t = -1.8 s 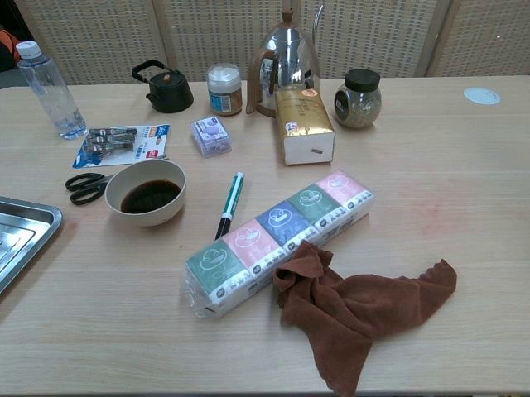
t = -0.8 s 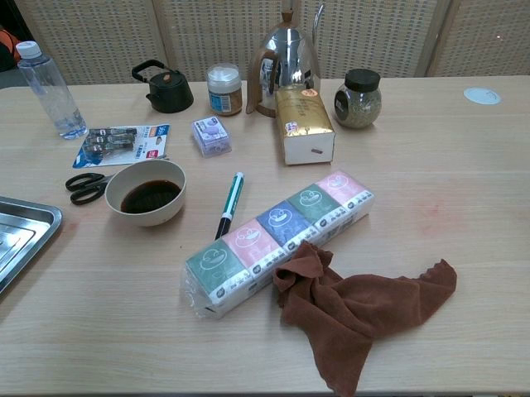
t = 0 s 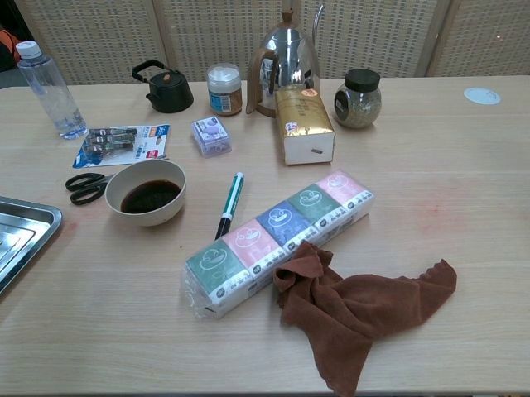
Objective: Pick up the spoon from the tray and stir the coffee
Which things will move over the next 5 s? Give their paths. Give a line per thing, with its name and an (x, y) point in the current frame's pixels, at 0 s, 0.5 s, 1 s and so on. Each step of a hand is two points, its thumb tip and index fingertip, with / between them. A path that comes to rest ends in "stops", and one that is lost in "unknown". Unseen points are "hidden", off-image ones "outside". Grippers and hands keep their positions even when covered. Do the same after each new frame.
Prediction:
small white plastic spoon: hidden hidden hidden hidden hidden hidden hidden hidden hidden (125, 135) (140, 150)
left robot hand: outside outside outside outside outside outside outside outside outside (122, 112)/(123, 100) (137, 124)/(138, 114)

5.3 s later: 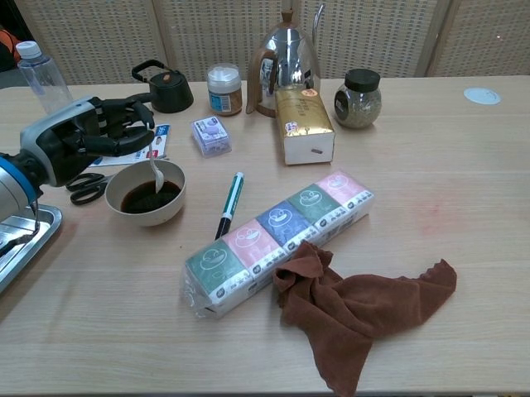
small white plastic spoon: (153, 163) (172, 170) (177, 177) (163, 180) (162, 173) (173, 172) (149, 175) (158, 173) (163, 183) (154, 183) (160, 178)
left robot hand: (152, 135)/(152, 126) (175, 148)/(175, 139) (182, 159)/(182, 150) (164, 161)/(164, 152) (163, 152)/(163, 142) (176, 152)/(176, 143) (149, 152)/(149, 143) (159, 148)/(159, 139) (164, 164)/(164, 155) (155, 164)/(156, 154) (164, 159)/(165, 150)

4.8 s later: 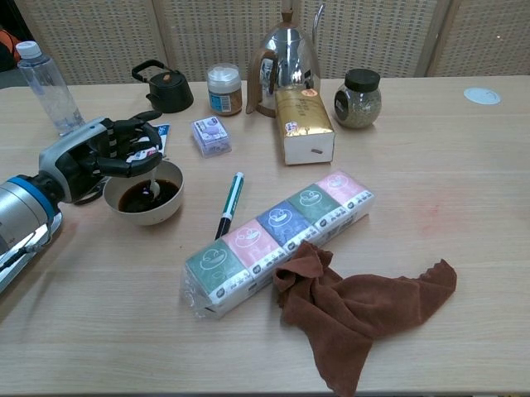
small white plastic spoon: (154, 177) (170, 180) (170, 176) (172, 177) (166, 182) (166, 172) (178, 173) (158, 184) (159, 174) (176, 178) (171, 193)
left robot hand: (159, 156)/(159, 147) (172, 164)/(173, 155) (172, 155)/(173, 146) (175, 158)/(176, 149) (171, 165)/(171, 155) (170, 149)/(171, 141) (184, 152)/(185, 143) (158, 165)/(160, 156) (161, 152)/(162, 143) (181, 163)/(181, 154) (172, 175)/(167, 141)

